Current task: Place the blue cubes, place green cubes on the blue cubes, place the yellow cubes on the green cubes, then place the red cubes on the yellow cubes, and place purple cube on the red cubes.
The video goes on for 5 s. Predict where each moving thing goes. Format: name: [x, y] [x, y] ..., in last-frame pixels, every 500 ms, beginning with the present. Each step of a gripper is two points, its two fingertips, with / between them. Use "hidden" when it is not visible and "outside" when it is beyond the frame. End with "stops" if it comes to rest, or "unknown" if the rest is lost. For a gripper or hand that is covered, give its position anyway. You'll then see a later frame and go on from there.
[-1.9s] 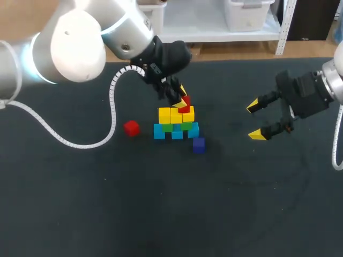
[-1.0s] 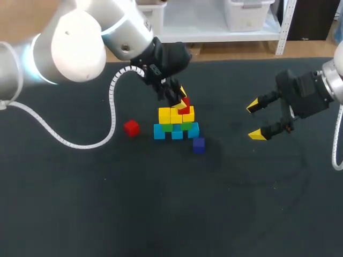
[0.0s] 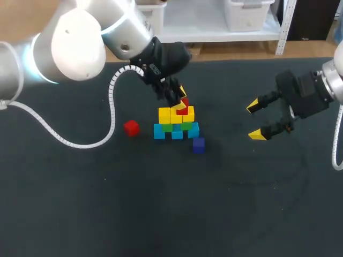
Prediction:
red cube: [132, 128] [132, 128] [132, 128] [132, 128] [132, 128] [132, 128] [132, 128] [132, 128] [132, 125] [134, 105] [143, 94]
robot's left gripper: [183, 97]/[182, 106] [181, 85]/[180, 106] [151, 80]/[145, 107] [138, 96]/[121, 121] [140, 110]/[120, 130] [140, 116]/[119, 134] [140, 120]/[124, 132] [138, 123]/[127, 131] [136, 123]/[128, 128] [131, 100]/[127, 107] [142, 85]/[141, 93]

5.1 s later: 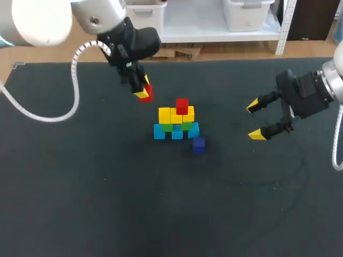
red cube: [146, 94] [159, 100] [167, 103] [169, 104] [170, 104] stops
robot's left gripper: [145, 87]/[144, 95] [159, 94]/[158, 102] [167, 96]/[166, 105] [169, 98]/[168, 106] [170, 98]/[169, 106] stops

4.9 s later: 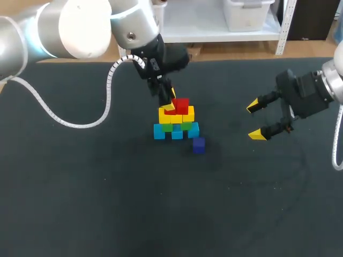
purple cube: [199, 146] [199, 146] [199, 146] [199, 146] [199, 146] [199, 146] [199, 146] [199, 145] [199, 144] [199, 144] [209, 122]
robot's left gripper: [172, 99]/[171, 108] [173, 93]/[171, 110] [163, 75]/[159, 99] [127, 84]/[122, 111] [97, 87]/[93, 116] [91, 86]/[87, 116] stops
robot's right gripper: [251, 135]/[250, 111] [251, 135]/[249, 111] [251, 135]/[249, 111] [251, 135]/[250, 111] [251, 135]/[249, 111] [250, 136]/[248, 111] [221, 158]/[222, 132] [205, 156]/[206, 131] [201, 153]/[202, 137] [200, 149]/[201, 140] [211, 128]/[211, 119]

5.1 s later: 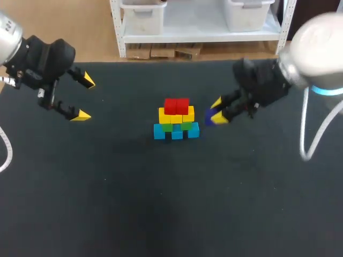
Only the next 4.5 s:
purple cube: [211, 117] [201, 93] [184, 94] [177, 97] stops
robot's right gripper: [214, 118]/[214, 110] [204, 94]/[203, 86] [188, 96]/[187, 88] [179, 100]/[179, 92] [180, 99]/[180, 92] [179, 100]/[179, 92] stops

